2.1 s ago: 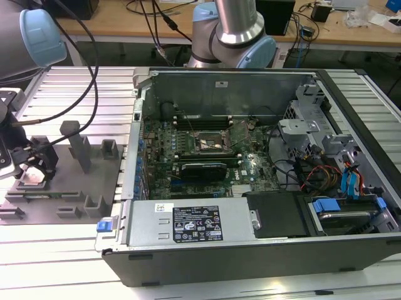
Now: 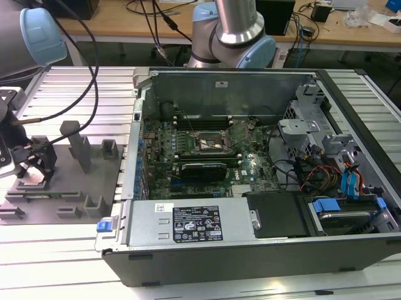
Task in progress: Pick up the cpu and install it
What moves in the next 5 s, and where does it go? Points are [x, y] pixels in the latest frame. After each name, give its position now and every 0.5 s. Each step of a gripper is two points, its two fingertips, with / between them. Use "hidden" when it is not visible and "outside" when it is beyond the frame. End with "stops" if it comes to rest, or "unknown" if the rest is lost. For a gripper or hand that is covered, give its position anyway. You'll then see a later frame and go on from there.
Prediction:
square silver CPU: [33, 177] [33, 177] [33, 177] [33, 177] [33, 177] [32, 176] [29, 172] [26, 168] [24, 165] [21, 163] [18, 159]
gripper: [50, 177]/[25, 176] [49, 177]/[24, 176] [49, 177]/[23, 176] [49, 176]/[23, 176] [47, 177]/[26, 177] [47, 176]/[25, 176] [44, 173]/[23, 173] [42, 169]/[20, 169] [39, 165]/[17, 165] [38, 163]/[15, 163] [35, 159]/[12, 159]

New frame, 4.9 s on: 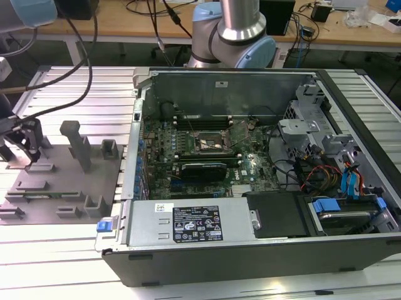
square silver CPU: [18, 160] [15, 156] [11, 150] [7, 145] [4, 140] [1, 134] hidden hidden hidden hidden hidden
gripper: [36, 160]/[13, 160] [33, 156]/[10, 156] [30, 151]/[6, 151] [26, 145]/[2, 145] [22, 140]/outside [19, 135]/outside [15, 129]/outside [11, 124]/outside [8, 119]/outside [4, 114]/outside outside

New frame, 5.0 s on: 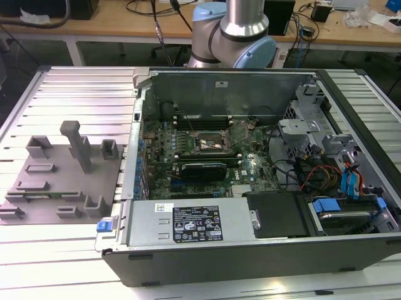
gripper: outside outside outside outside outside outside outside outside outside [1, 86]/outside [5, 86]/outside

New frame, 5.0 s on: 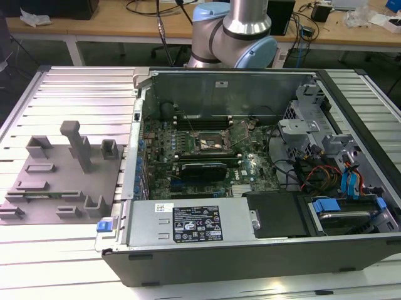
square silver CPU: hidden [0, 85] [0, 84] [7, 84] [15, 84] [22, 84] [33, 84] [46, 84] [59, 84] [72, 84] [80, 84]
gripper: [5, 86]/outside [11, 86]/outside [17, 86]/outside [26, 86]/outside [37, 86]/[7, 85] [42, 86]/[12, 86] [53, 86]/[23, 86] [65, 86]/[35, 86] [79, 86]/[49, 86] [91, 86]/[61, 86] [101, 86]/[71, 86]

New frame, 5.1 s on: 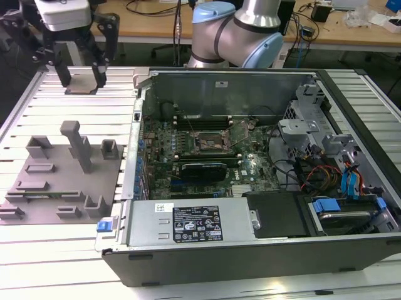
square silver CPU: [82, 84] [98, 84] [114, 84] [136, 84] [154, 84] [169, 84] [183, 84] [194, 86] [205, 88] [216, 91] [223, 93]
gripper: [102, 86]/[73, 86] [115, 86]/[85, 86] [130, 86]/[101, 86] [150, 86]/[122, 86] [169, 87]/[141, 86] [186, 87]/[158, 86] [202, 87]/[174, 86] [224, 87]/[196, 86] [235, 87]/[208, 86] [235, 90]/[208, 89] [235, 96]/[208, 95]

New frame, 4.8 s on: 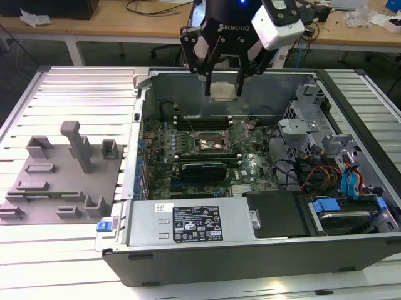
square silver CPU: [223, 92] [223, 95] [224, 98] [225, 100] [227, 103] [229, 105] [228, 108] [227, 110] [225, 112] [224, 114] [224, 115]
gripper: [235, 94]/[208, 93] [235, 98]/[209, 97] [235, 100]/[209, 99] [236, 102]/[211, 101] [239, 104]/[214, 103] [240, 106]/[215, 106] [240, 110]/[215, 109] [238, 111]/[214, 111] [236, 113]/[213, 113] [234, 115]/[212, 115] [234, 117]/[211, 116]

